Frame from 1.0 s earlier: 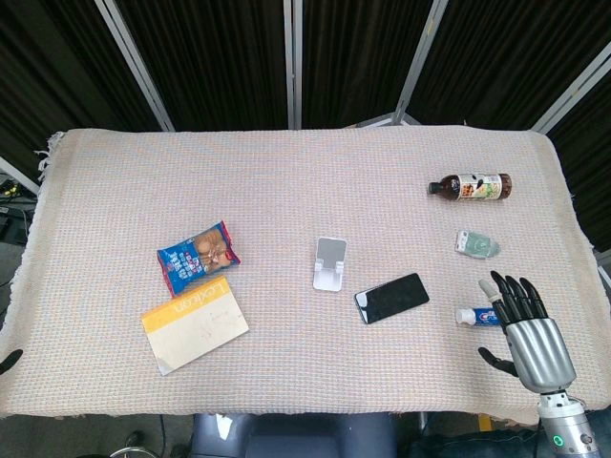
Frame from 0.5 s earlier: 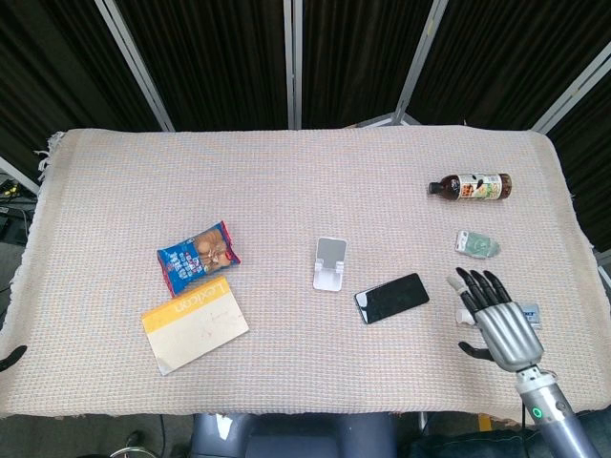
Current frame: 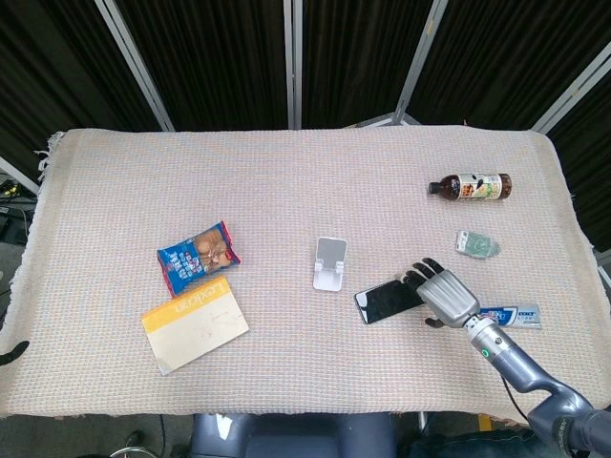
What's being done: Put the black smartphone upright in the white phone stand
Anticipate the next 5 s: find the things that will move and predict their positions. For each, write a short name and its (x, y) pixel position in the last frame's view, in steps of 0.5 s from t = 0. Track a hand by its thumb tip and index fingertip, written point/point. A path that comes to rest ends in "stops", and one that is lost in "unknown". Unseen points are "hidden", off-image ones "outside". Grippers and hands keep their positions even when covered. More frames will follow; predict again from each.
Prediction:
black smartphone: (391, 299) (391, 299) (393, 300) (385, 299) (354, 276) (333, 246) (334, 236) (341, 240) (342, 243) (338, 244) (335, 244)
left robot hand: (28, 343)/(0, 281) (29, 342)/(0, 281) (30, 341)/(0, 280) (29, 340)/(0, 280) (25, 339)/(0, 279) (16, 338)/(0, 277) (14, 336)/(0, 277) (16, 336)/(0, 277) stops
right robot hand: (427, 321)/(404, 281) (417, 318)/(390, 281) (411, 317)/(383, 284) (400, 312)/(374, 284) (372, 282)/(339, 266) (354, 249)/(313, 238) (356, 236)/(311, 228) (363, 237)/(315, 231) (364, 239)/(316, 233) (359, 240)/(312, 232) (355, 239)/(313, 231)

